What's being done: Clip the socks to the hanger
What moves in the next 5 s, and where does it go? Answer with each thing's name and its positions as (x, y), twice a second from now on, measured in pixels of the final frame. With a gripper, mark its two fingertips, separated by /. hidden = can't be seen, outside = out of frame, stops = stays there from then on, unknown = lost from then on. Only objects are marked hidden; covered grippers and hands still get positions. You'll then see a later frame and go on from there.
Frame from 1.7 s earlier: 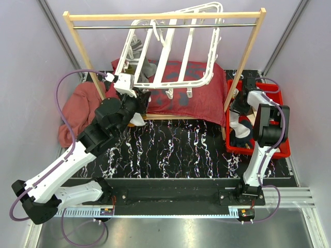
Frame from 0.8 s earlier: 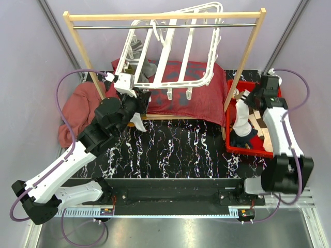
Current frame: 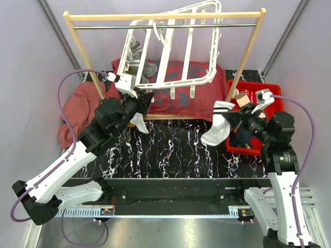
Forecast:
white sock with black stripes: (218, 126) (192, 126) (166, 125) (161, 122) (161, 120) (161, 121) (161, 121) (161, 119) (160, 119) (151, 118) (156, 119)
left gripper: (151, 92)/(154, 94) (152, 92)/(155, 94) (154, 92)/(157, 95) (155, 92)/(158, 95) (155, 92)/(158, 95) (154, 92)/(156, 94) (153, 92)/(156, 94) (153, 92)/(159, 95) (150, 92)/(160, 97) (144, 95)/(157, 100) (147, 103)/(161, 110)
right gripper: (222, 113)/(224, 115) (192, 114)/(193, 116) (163, 114)/(164, 116) (158, 107)/(159, 110) (158, 107)/(159, 109) (159, 108)/(159, 110) (159, 109)/(160, 111) (159, 106)/(159, 108) (159, 104)/(159, 107) (167, 107)/(164, 115) (181, 113)/(173, 123)

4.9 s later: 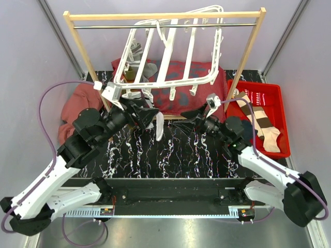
left gripper: (145, 103)/(159, 110) (156, 102)/(172, 108) (160, 99)/(176, 104) (169, 90)/(183, 96) (171, 89)/(180, 92) (172, 89)/(177, 91) (175, 90)/(179, 93) (178, 92)/(182, 94) (181, 92)/(184, 95) stops
right gripper: (180, 114)/(173, 123) (184, 109)/(173, 122) (186, 101)/(173, 116) (191, 99)/(178, 113) (189, 102)/(176, 115) (187, 103)/(176, 114) (186, 100)/(182, 109) (184, 99)/(184, 109) (185, 94)/(184, 102) (186, 95)/(183, 101) (185, 96)/(183, 99)

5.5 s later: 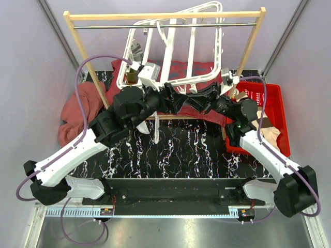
left gripper: (173, 86)/(188, 97) (170, 83)/(186, 92) (173, 82)/(184, 92) (175, 82)/(183, 91) (175, 87)/(180, 90) (176, 86)/(180, 89) (178, 87)/(182, 89) (180, 88)/(184, 90) stops
right gripper: (187, 96)/(185, 99) (187, 95)/(184, 99) (185, 95)/(182, 98) (184, 96)/(181, 98) (187, 100)/(181, 105) (204, 111)/(194, 124) (229, 105)/(222, 125) (251, 93)/(243, 110) (255, 91)/(249, 106) (254, 98)/(251, 107) (255, 105)/(254, 108)

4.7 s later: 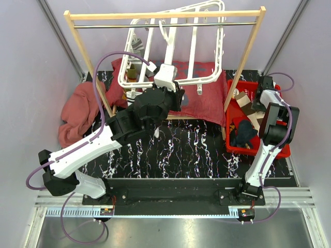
brown and cream striped sock: (267, 128) (267, 128) (267, 127) (267, 124) (234, 112) (206, 122) (193, 122) (188, 122) (188, 121) (186, 121) (183, 119)
left gripper: (180, 88)/(185, 90) (180, 88)/(185, 90) (180, 88)/(185, 90) (179, 88)/(183, 90) (178, 88)/(182, 90) (180, 87)/(185, 89) (183, 87)/(187, 89) (184, 88)/(188, 90) (184, 87)/(189, 90) (183, 85)/(193, 92) (181, 83)/(194, 93)
right gripper: (254, 104)/(253, 107) (256, 105)/(255, 108) (258, 104)/(257, 107) (263, 96)/(262, 99) (235, 91)/(235, 94) (208, 107)/(208, 109) (192, 110)/(192, 112) (189, 108)/(188, 111) (188, 107)/(188, 109) (191, 104)/(190, 107) (193, 101)/(192, 106)

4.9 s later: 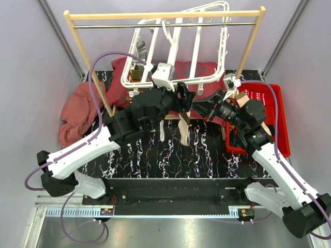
white sock with black stripes: (160, 119) (161, 118) (161, 117) (160, 117) (158, 116) (156, 116) (155, 118) (149, 116) stops
brown and cream striped sock: (184, 121) (178, 114) (174, 110) (173, 110) (176, 114) (173, 116) (175, 116) (172, 115) (170, 116) (172, 116) (165, 113)
left gripper: (183, 83)/(195, 93) (177, 83)/(190, 92) (174, 82)/(186, 91) (173, 82)/(186, 91) (172, 82)/(185, 91) (170, 82)/(183, 92) (163, 85)/(180, 93) (169, 89)/(186, 97) (176, 90)/(187, 97) (178, 91)/(184, 95) (180, 92)/(185, 95)
right gripper: (192, 102)/(191, 106) (197, 100)/(192, 106) (200, 96)/(191, 104) (202, 89)/(189, 97) (202, 86)/(188, 91) (198, 89)/(191, 91) (193, 92)/(189, 93) (188, 97)/(185, 99) (186, 101)/(182, 102) stops

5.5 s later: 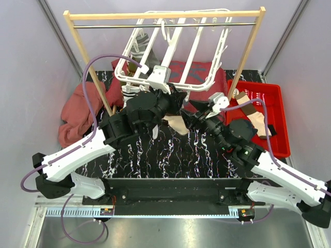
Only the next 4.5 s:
brown and cream striped sock: (175, 116) (171, 118) (174, 116) (168, 116) (170, 115) (170, 117) (170, 113) stops
left gripper: (183, 91)/(187, 94) (186, 91)/(191, 94) (188, 91)/(192, 94) (188, 89)/(194, 93) (180, 86)/(195, 96) (181, 84)/(195, 95) (184, 82)/(193, 92) (185, 84)/(192, 91) (186, 87)/(191, 90) (187, 89)/(191, 92)
right gripper: (189, 100)/(180, 110) (191, 100)/(182, 109) (194, 93)/(187, 101) (193, 96)/(188, 100) (194, 95)/(190, 99) (193, 96)/(190, 100) (192, 96)/(189, 99) (193, 98)/(187, 104) (202, 103)/(190, 113) (222, 101)/(218, 123)

